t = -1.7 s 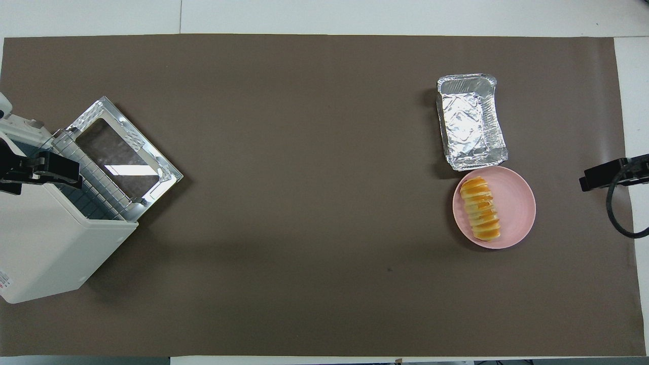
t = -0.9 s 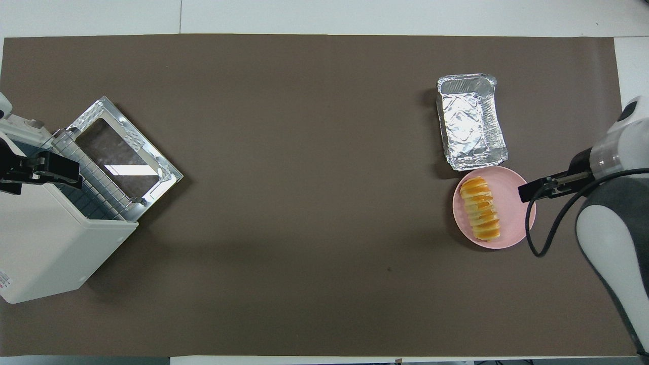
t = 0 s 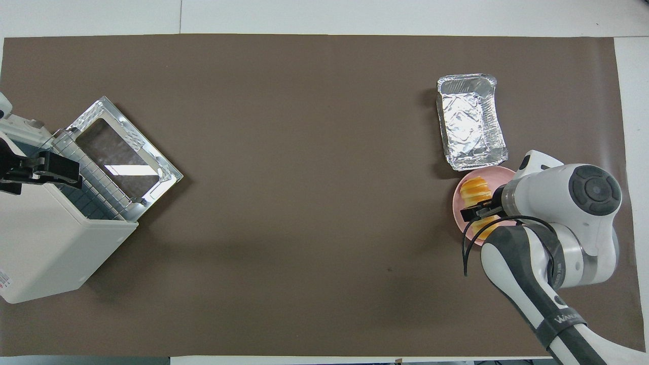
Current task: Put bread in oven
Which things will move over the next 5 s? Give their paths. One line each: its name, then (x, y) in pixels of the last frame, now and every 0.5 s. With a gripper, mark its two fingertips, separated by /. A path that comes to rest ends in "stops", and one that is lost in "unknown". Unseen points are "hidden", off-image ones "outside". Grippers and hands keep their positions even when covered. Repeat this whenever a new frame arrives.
golden bread roll: (481, 209) (481, 209) (481, 209) (486, 180) (491, 151) (492, 126) (475, 119) (462, 117) (455, 122) stops
robot's right gripper: (501, 200)/(467, 212) (491, 202)/(473, 209) (483, 204)/(480, 206) (495, 200)/(492, 201) (520, 156)/(516, 157) (498, 121)/(495, 122) (482, 108)/(479, 109) (465, 117)/(462, 117) (494, 110)/(466, 118) (520, 100)/(484, 110) (509, 110)/(486, 116)

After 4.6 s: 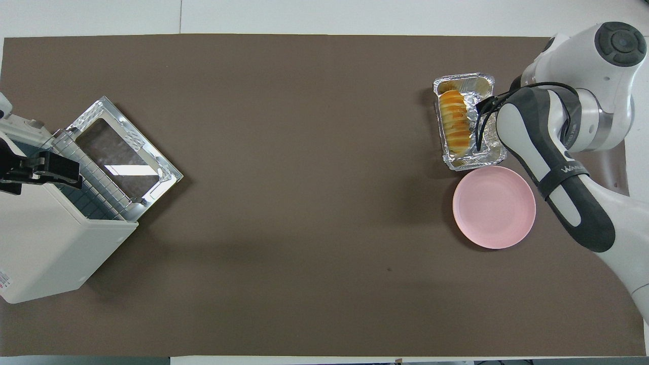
golden bread roll: (455, 122) (455, 122) (458, 122) (457, 126) (414, 133) (342, 150) (300, 160) stops
aluminium foil tray: (469, 122) (469, 122) (472, 122) (471, 125) (428, 132) (353, 150) (307, 162) (303, 165) stops
robot's left gripper: (75, 181)/(17, 187) (75, 181)/(17, 187) (75, 181)/(17, 187) (75, 181)/(17, 187) (75, 181)/(17, 187) (75, 181)/(17, 187) (75, 181)/(17, 187) (76, 182)/(19, 188) (141, 160)/(89, 166) (270, 148)/(229, 157) (341, 168)/(305, 174)
robot's right gripper: (519, 101)/(483, 111) (507, 110)/(487, 116) (493, 116)/(493, 116) (499, 114)/(499, 114) (451, 119)/(450, 119) (353, 149)/(352, 149) (330, 156)/(329, 156) (333, 160)/(328, 160) (376, 147)/(338, 145) (507, 119)/(464, 126) (594, 146)/(545, 159)

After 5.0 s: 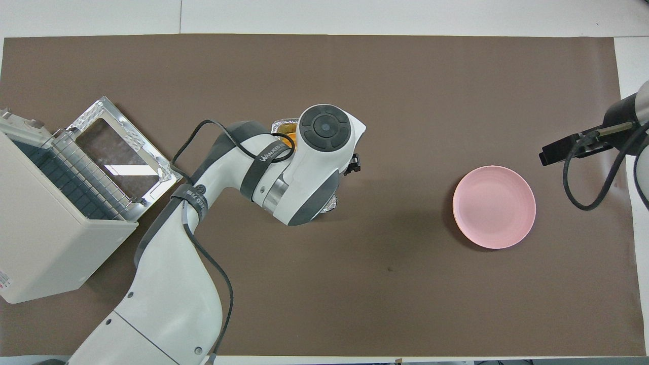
golden bread roll: (296, 163) (296, 163) hidden (138, 147) (86, 153) (67, 180) (66, 187) stops
aluminium foil tray: (304, 166) (304, 166) (299, 166) (201, 155) (90, 154) (70, 172) (69, 176) stops
robot's left gripper: (339, 167)/(303, 173) (338, 171)/(316, 176) (306, 160)/(306, 160) (200, 124)/(199, 124) (101, 132)/(100, 132) (90, 167)/(89, 167) (95, 171)/(94, 171) (90, 168)/(87, 170) (85, 135)/(50, 155) (38, 177)/outside (39, 206)/outside
robot's right gripper: (590, 143)/(542, 156) (643, 168)/(589, 179) stops

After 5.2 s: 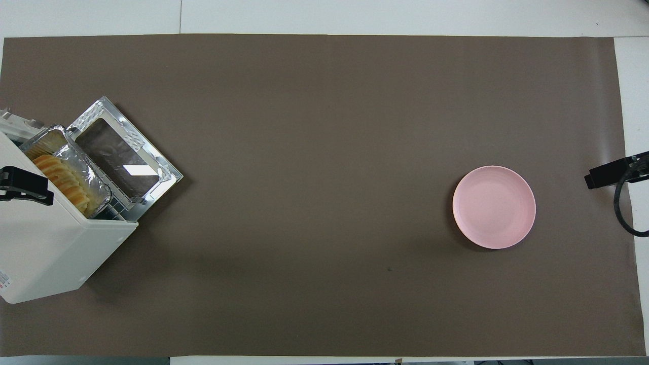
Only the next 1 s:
robot's left gripper: (47, 197)/outside (61, 183)/(5, 191) (60, 183)/(4, 186)

